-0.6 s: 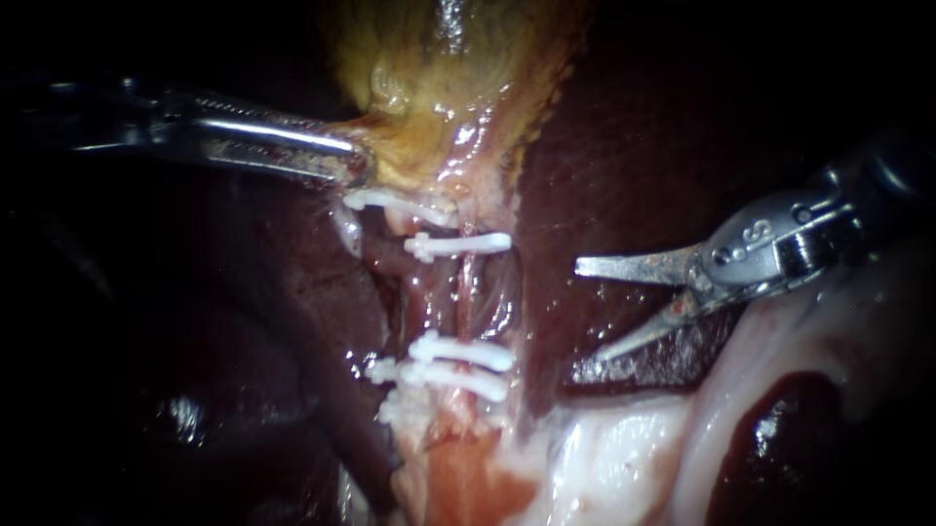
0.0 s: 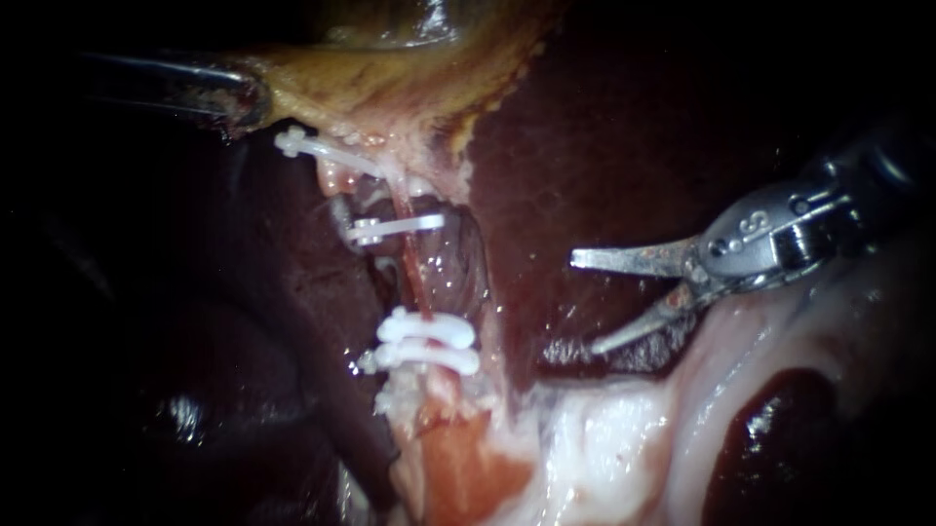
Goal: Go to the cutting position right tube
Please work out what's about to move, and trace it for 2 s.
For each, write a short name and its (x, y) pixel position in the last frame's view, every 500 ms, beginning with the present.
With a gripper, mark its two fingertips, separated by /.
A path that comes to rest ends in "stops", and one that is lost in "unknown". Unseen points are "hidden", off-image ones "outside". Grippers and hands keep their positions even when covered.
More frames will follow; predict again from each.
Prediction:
left gripper: (269, 96)/(259, 126) (278, 103)/(269, 132) (286, 108)/(277, 137) (291, 109)/(282, 138) (293, 110)/(284, 141)
right gripper: (572, 257)/(594, 348) (474, 232)/(472, 316) (385, 242)/(378, 316) (342, 243)/(333, 309) (318, 247)/(311, 314)

